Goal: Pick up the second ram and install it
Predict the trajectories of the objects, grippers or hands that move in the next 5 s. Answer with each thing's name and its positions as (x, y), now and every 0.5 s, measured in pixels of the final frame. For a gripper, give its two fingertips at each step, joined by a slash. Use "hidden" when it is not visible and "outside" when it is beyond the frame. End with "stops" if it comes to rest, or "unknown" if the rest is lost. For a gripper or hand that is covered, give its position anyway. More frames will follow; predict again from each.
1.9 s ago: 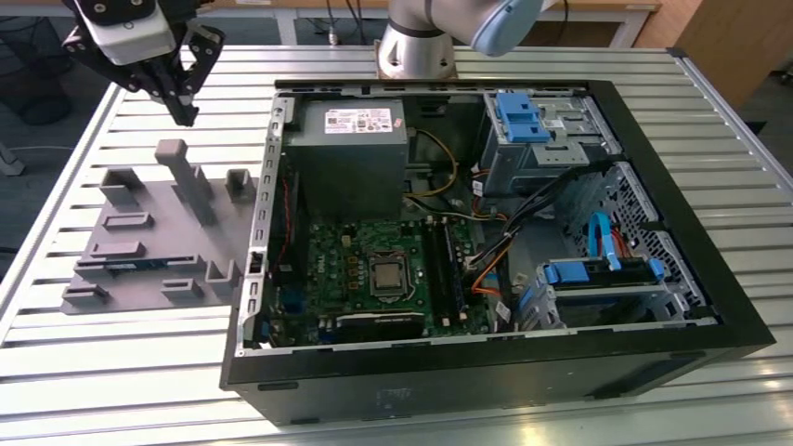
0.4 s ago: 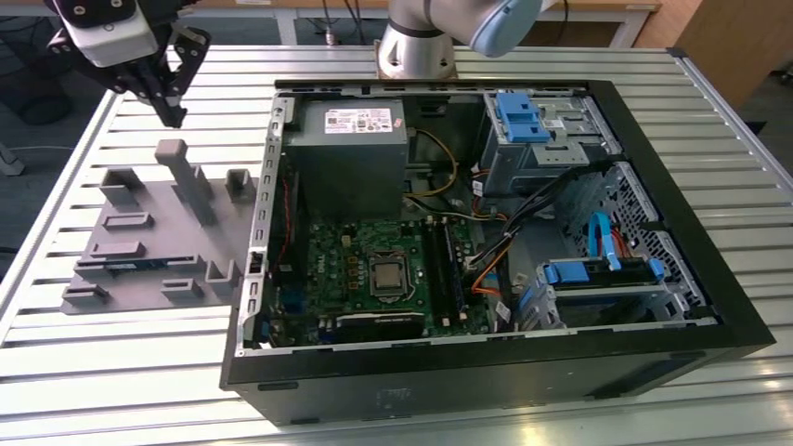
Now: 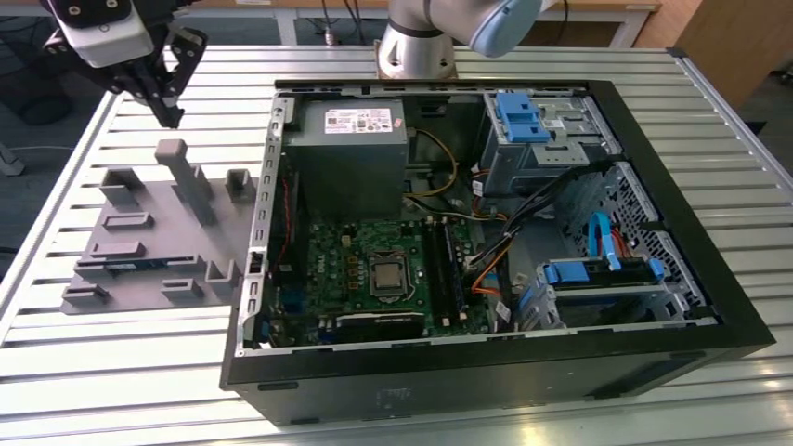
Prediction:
gripper: (177, 126)/(177, 126) (174, 126)/(173, 126) (171, 126)/(170, 126) (170, 128)/(169, 128) (168, 133)/(168, 133) (166, 134)/(165, 134) (164, 137)/(163, 137) (161, 139)/(160, 139) (149, 140)/(149, 140) (138, 142)/(138, 142) (132, 144)/(131, 144)

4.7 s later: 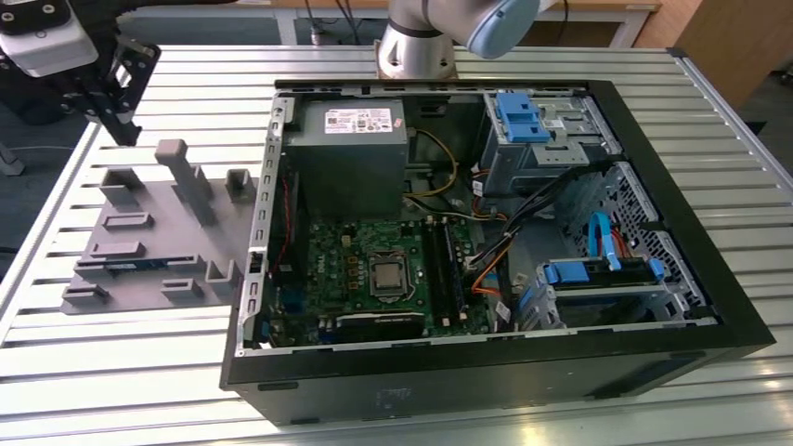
gripper: (136, 143)/(135, 143) (130, 145)/(129, 145) (129, 146)/(128, 146) (128, 147)/(127, 147) (126, 149)/(125, 149) (121, 151)/(121, 151) (112, 153)/(111, 153) (102, 157)/(101, 157) (94, 161)/(93, 161) (83, 163)/(83, 163) (71, 163)/(70, 163)

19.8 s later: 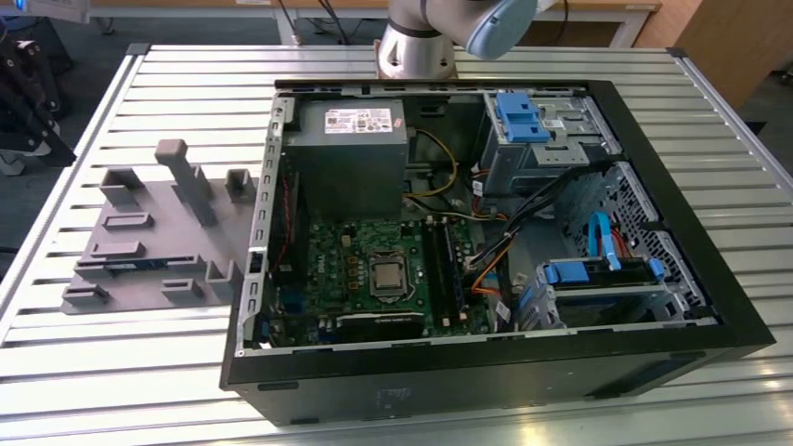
gripper: (68, 166)/(67, 167) (67, 166)/(67, 167) (68, 166)/(68, 167) (68, 166)/(68, 167) (61, 166)/(61, 167) (58, 166)/(58, 167) (60, 163)/(56, 170) (65, 157)/(53, 177) (66, 158)/(55, 179) (69, 164)/(59, 185) (74, 171)/(64, 192)

